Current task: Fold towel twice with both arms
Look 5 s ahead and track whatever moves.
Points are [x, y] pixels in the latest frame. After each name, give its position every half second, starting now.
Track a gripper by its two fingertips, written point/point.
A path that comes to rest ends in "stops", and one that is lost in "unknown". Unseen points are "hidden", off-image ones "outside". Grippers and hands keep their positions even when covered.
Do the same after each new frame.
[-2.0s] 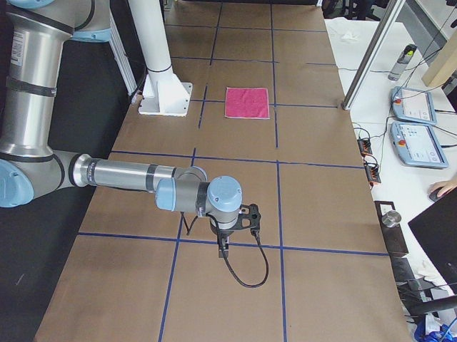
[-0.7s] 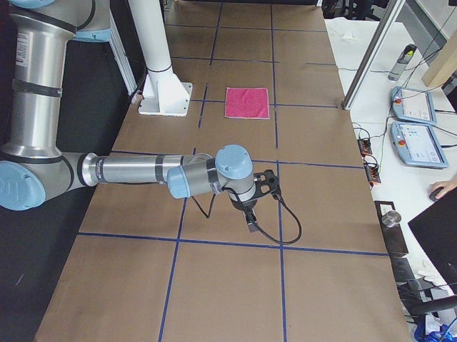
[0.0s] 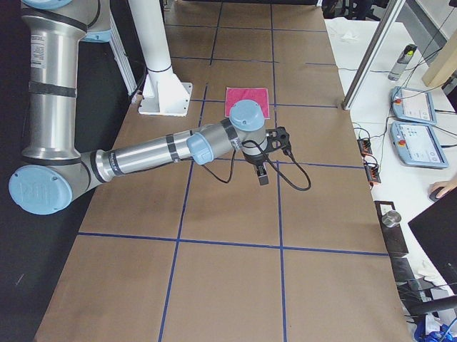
robot's left gripper: outside [263, 15]/[258, 20] [253, 39]/[252, 44] [236, 63]/[236, 68] [225, 77]/[226, 82] [226, 82]/[227, 87] [226, 83]/[227, 87] stops
robot's right gripper: [258, 160]/[264, 182] [256, 132]/[259, 152] [252, 112]/[250, 128] [241, 102]/[238, 116] [236, 97]/[231, 110] [235, 96]/[230, 109] [232, 98]/[228, 111] [228, 104]/[224, 116] [228, 110]/[225, 121] stops

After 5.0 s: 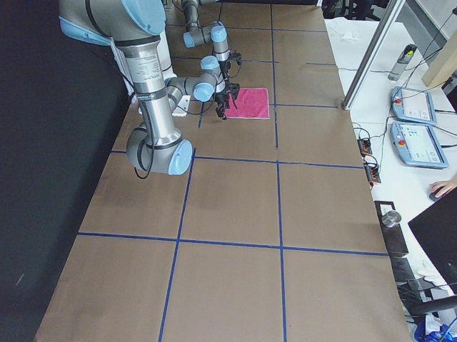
robot's left gripper: [228, 86]/[229, 90] [229, 87]/[229, 91] [229, 88]/[229, 91] [229, 89]/[229, 89] [231, 88]/[231, 88] [231, 87]/[231, 87] [231, 87]/[231, 87] [231, 87]/[231, 87] [232, 87]/[232, 87] [233, 86]/[233, 86] [231, 77]/[231, 77]
robot's right gripper: [228, 109]/[225, 119] [228, 109]/[225, 119] [228, 109]/[225, 119] [228, 109]/[225, 119] [228, 108]/[224, 117] [228, 109]/[224, 116] [228, 111]/[225, 117] [228, 112]/[225, 119] [228, 114]/[227, 117] [229, 113]/[229, 113] [226, 100]/[226, 100]

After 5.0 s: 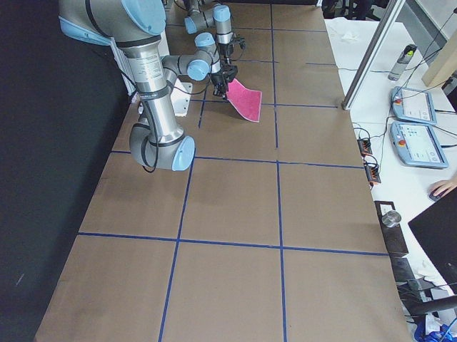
pink and grey towel: [243, 98] [244, 100] [244, 102] [245, 104] stops
robot's left gripper: [231, 76]/[231, 76] [232, 74]/[232, 74] [242, 80]/[242, 80] [249, 82]/[249, 82] [252, 84]/[252, 84] [260, 84]/[261, 86] [264, 76]/[266, 84] [253, 74]/[253, 82] [245, 82]/[246, 87] [245, 85]/[247, 90] [246, 87]/[248, 92]
robot's right gripper: [225, 100]/[225, 100] [224, 103]/[224, 103] [230, 108]/[230, 108] [240, 109]/[240, 109] [247, 110]/[247, 110] [255, 111]/[253, 114] [267, 106]/[264, 116] [270, 108]/[269, 120] [270, 111]/[270, 124] stops

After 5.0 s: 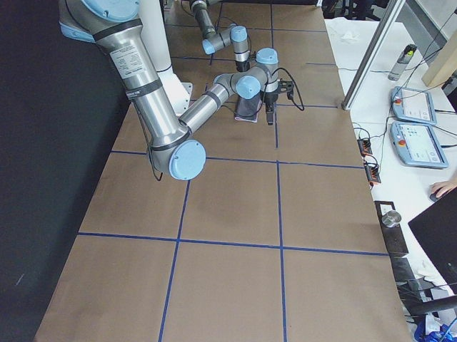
robot's left gripper: [246, 87]/[248, 92] [246, 88]/[248, 92] [246, 90]/[246, 92] [246, 90]/[246, 90] [250, 85]/[250, 85] [249, 78]/[249, 79] [245, 88]/[245, 89] [247, 100]/[247, 100] [246, 104]/[247, 105] [243, 98]/[245, 105] [245, 76]/[243, 85]

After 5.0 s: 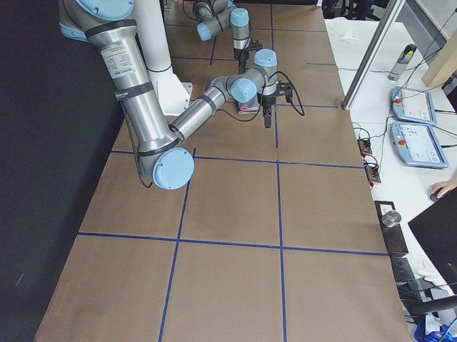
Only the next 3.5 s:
robot's left gripper: [245, 73]/[244, 83] [256, 42]/[251, 50] [262, 14]/[257, 19] [254, 2]/[252, 7] [249, 1]/[246, 6] [246, 1]/[244, 6] stops
robot's right gripper: [267, 114]/[268, 128] [262, 140]/[267, 157] [252, 184]/[259, 205] [233, 213]/[234, 237] [225, 222]/[224, 247] [224, 223]/[223, 247] [222, 224]/[221, 248] [221, 225]/[219, 249]

